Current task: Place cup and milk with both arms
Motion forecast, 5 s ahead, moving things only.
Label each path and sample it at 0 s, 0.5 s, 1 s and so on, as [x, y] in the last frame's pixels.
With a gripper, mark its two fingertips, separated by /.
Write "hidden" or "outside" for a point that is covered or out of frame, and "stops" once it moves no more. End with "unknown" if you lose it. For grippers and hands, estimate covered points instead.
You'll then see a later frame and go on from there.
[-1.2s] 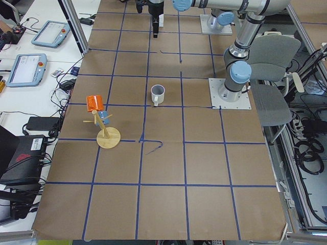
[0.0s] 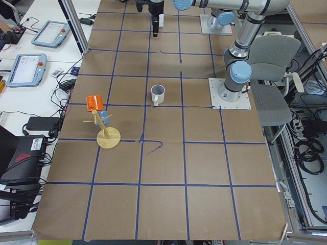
white mug: [158, 95] [158, 95] [158, 95] [158, 95] [158, 95] [158, 95] [158, 95] [158, 95] [157, 91] [153, 76] [149, 62]
right gripper: [155, 37]/[155, 33] [156, 37]/[156, 33] [156, 37]/[156, 33] [156, 37]/[156, 33] [156, 54]/[156, 50] [155, 71]/[155, 66] [156, 79]/[156, 75] [157, 86]/[157, 83] [157, 88]/[157, 85] [153, 73]/[153, 70] [149, 58]/[149, 56]

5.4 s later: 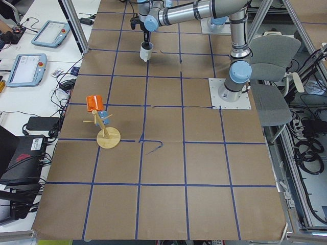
blue and white milk carton: hidden hidden hidden [149, 16] [147, 21] [145, 28] [145, 29] [145, 30] stops
right gripper: [147, 48]/[147, 45] [145, 44]/[145, 41] [143, 41]/[143, 37] [145, 38]/[144, 34] [151, 37]/[151, 33] [160, 38]/[159, 34] [159, 39]/[159, 35] stops
left gripper: outside outside outside [149, 8]/[149, 5] [147, 12]/[147, 10] [145, 19]/[145, 16] [144, 19]/[144, 16] [144, 19]/[144, 16] [143, 19]/[143, 16] [144, 16]/[144, 13] [144, 13]/[144, 10]

